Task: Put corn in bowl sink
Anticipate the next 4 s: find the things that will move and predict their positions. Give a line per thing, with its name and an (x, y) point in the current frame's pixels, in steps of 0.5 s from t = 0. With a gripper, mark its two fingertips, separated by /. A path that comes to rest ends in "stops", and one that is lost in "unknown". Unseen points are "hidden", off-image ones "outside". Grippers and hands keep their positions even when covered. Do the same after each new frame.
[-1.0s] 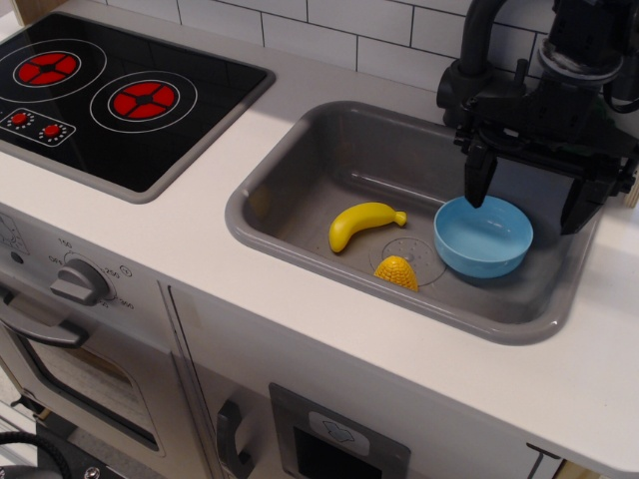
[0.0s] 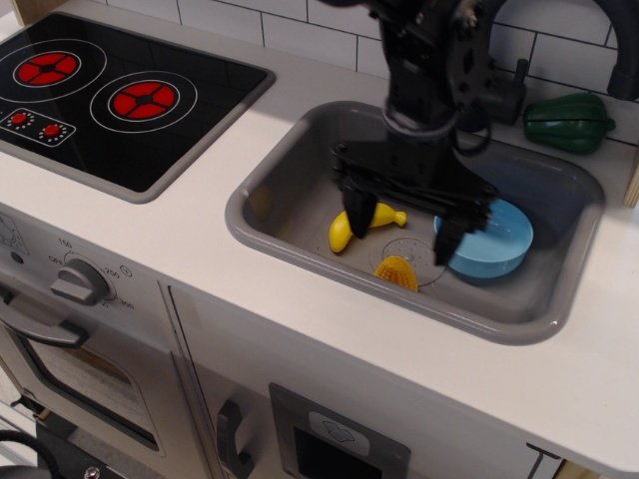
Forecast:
yellow toy corn: (395, 280) (395, 280) (395, 280) (397, 270) (398, 259) (466, 209) (488, 212) (486, 219) (481, 231)
black robot gripper: (359, 237)/(440, 264) (367, 271)/(443, 300) (349, 273)/(424, 301) (357, 271)/(424, 293) (365, 269)/(423, 285) (435, 223)/(496, 231) (458, 226)/(517, 235) (459, 224)/(525, 233) (461, 221)/(538, 231)

